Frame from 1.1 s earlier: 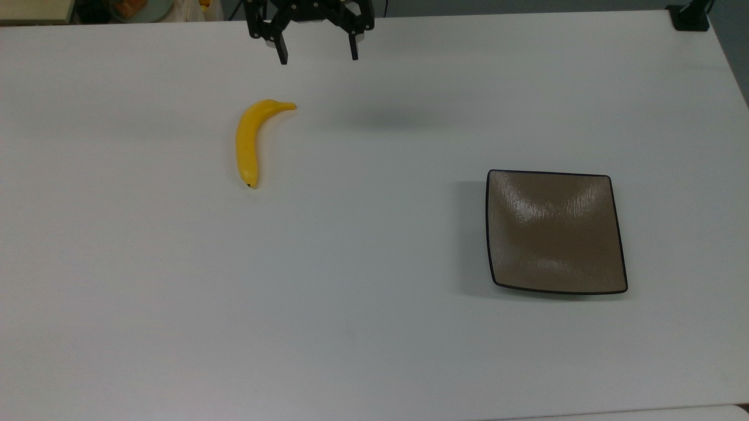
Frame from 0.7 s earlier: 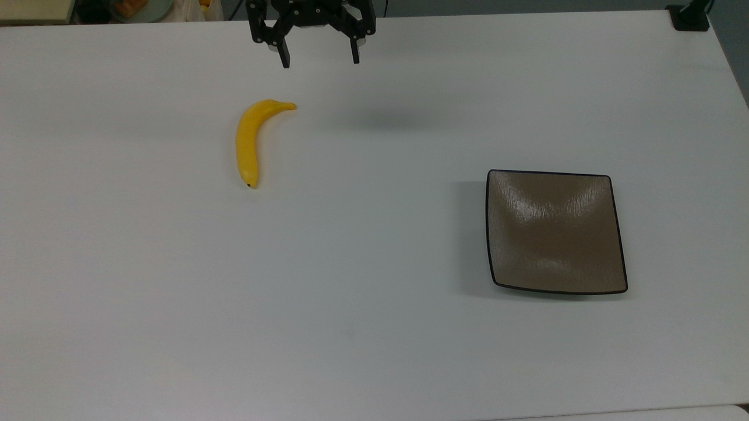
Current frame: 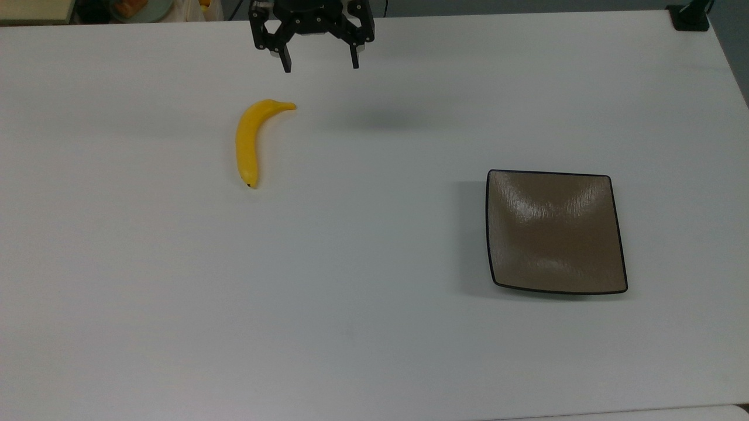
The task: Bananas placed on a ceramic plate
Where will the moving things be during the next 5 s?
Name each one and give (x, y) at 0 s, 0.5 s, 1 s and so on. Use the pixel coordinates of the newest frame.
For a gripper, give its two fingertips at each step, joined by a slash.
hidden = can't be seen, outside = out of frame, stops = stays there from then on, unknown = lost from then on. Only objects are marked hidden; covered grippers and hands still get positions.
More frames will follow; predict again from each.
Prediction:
yellow banana: (254, 136) (254, 136) (254, 136) (254, 136) (254, 136) (254, 136) (250, 136) (252, 127) (255, 113) (307, 93) (394, 97)
gripper: (290, 68)/(352, 64) (268, 74)/(329, 72) (227, 81)/(285, 83) (222, 93)/(274, 95) (220, 120)/(268, 123) (221, 140)/(266, 143) (234, 144)/(253, 145) (233, 144)/(251, 145) (232, 128)/(253, 128) (287, 99)/(310, 98) (380, 112)/(403, 109)

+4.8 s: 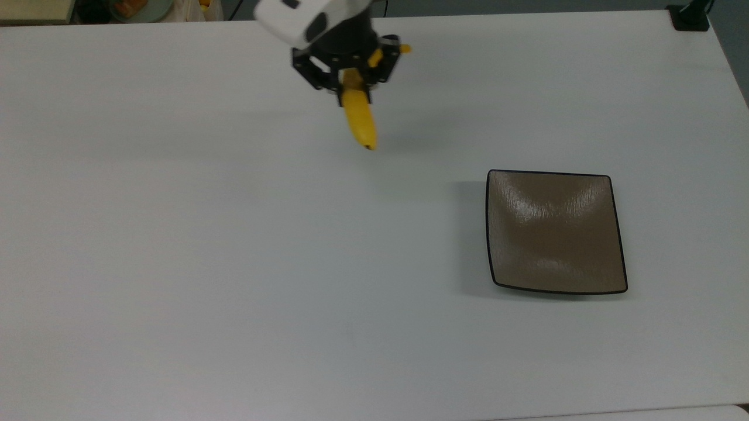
yellow banana: (363, 89) (467, 117) (517, 169) (542, 203) (546, 218) (547, 228) (547, 233) stops
gripper: (345, 103)/(368, 100) (445, 133)/(469, 130) (500, 189)/(523, 185) (526, 224)/(549, 219) (530, 239)/(552, 234) (533, 242)/(555, 237) (520, 239)/(573, 228) (525, 239)/(581, 226) (464, 184)/(529, 177) (352, 46)/(420, 50) outside/(353, 2)

